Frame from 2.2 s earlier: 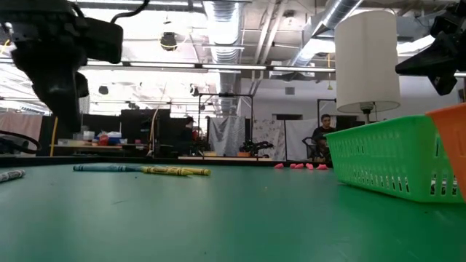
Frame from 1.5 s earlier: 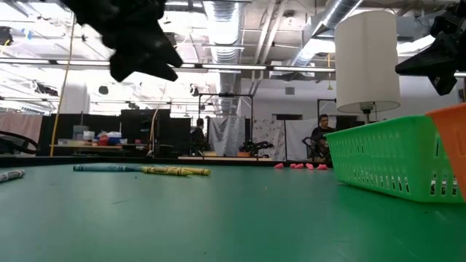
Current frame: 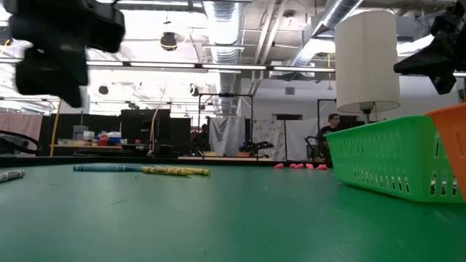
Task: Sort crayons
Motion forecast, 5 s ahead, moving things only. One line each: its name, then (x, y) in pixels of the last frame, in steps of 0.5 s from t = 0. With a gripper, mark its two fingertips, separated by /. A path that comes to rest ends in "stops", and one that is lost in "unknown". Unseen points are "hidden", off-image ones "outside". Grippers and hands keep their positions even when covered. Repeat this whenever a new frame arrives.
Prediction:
gray crayon: (6, 176) (6, 176) (6, 176) (6, 176) (6, 176) (6, 176) (9, 176) (18, 176) (48, 166) (124, 139) hidden
robot's left gripper: (80, 103)/(85, 84) (57, 100)/(68, 80) (41, 118)/(59, 104) outside/(21, 163) outside/(26, 162) (7, 166)/(33, 161) (2, 174)/(30, 171) (4, 179)/(24, 178) (36, 174)/(36, 174) (131, 135)/(131, 135) (240, 77)/(240, 77)

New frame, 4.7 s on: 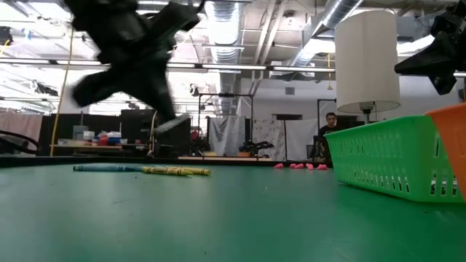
gray crayon: (171, 124) hidden (328, 179) (331, 180) (332, 180) (333, 180) (333, 180) (330, 180) (324, 178) (319, 164) (328, 135)
robot's left gripper: (178, 118)/(178, 118) (263, 64)/(263, 64) (296, 87)/(296, 87) (283, 112)/(288, 111) (297, 139)/(315, 137) (315, 151)/(338, 152) (312, 170)/(334, 173) (305, 181)/(316, 183) (307, 181)/(307, 181) (298, 164)/(298, 164) (309, 123)/(309, 123)

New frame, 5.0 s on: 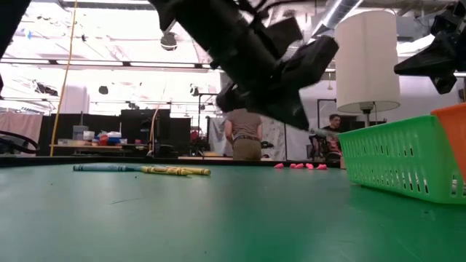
gray crayon: (328, 135) (397, 99) hidden hidden hidden hidden hidden hidden hidden hidden hidden
robot's left gripper: (309, 123)/(309, 123) (375, 78)/(375, 78) (367, 81)/(379, 72) (236, 104)/(248, 98) (29, 115)/(45, 119) outside outside outside outside outside outside

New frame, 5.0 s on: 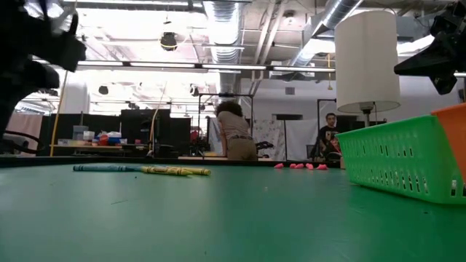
gray crayon: hidden hidden hidden hidden hidden hidden (133, 110) hidden (390, 10) (417, 30) (432, 52)
robot's left gripper: outside outside outside outside outside outside (190, 81)/(189, 81) outside outside outside (427, 36)/(432, 33)

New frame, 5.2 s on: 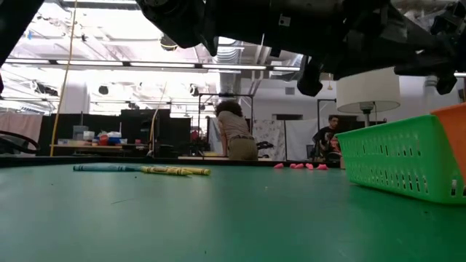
blue crayon: (104, 168) (104, 168) (104, 168) (104, 168) (104, 168) (104, 168) (101, 168) (178, 92) (288, 33) hidden hidden
robot's left gripper: (421, 51)/(435, 40) (349, 59)/(366, 48) (217, 51)/(223, 45) (121, 130)/(125, 130) (92, 157)/(94, 160) (84, 171)/(85, 173) (84, 172)/(84, 172) (173, 95)/(173, 95) (280, 38)/(280, 38) (437, 3)/(437, 2) outside

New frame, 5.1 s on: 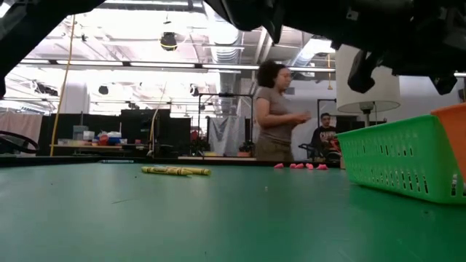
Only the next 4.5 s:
robot's left gripper: outside outside outside outside outside outside (198, 39)/(204, 38) (147, 94)/(153, 94) (124, 123)/(129, 125) (122, 128)/(128, 129)

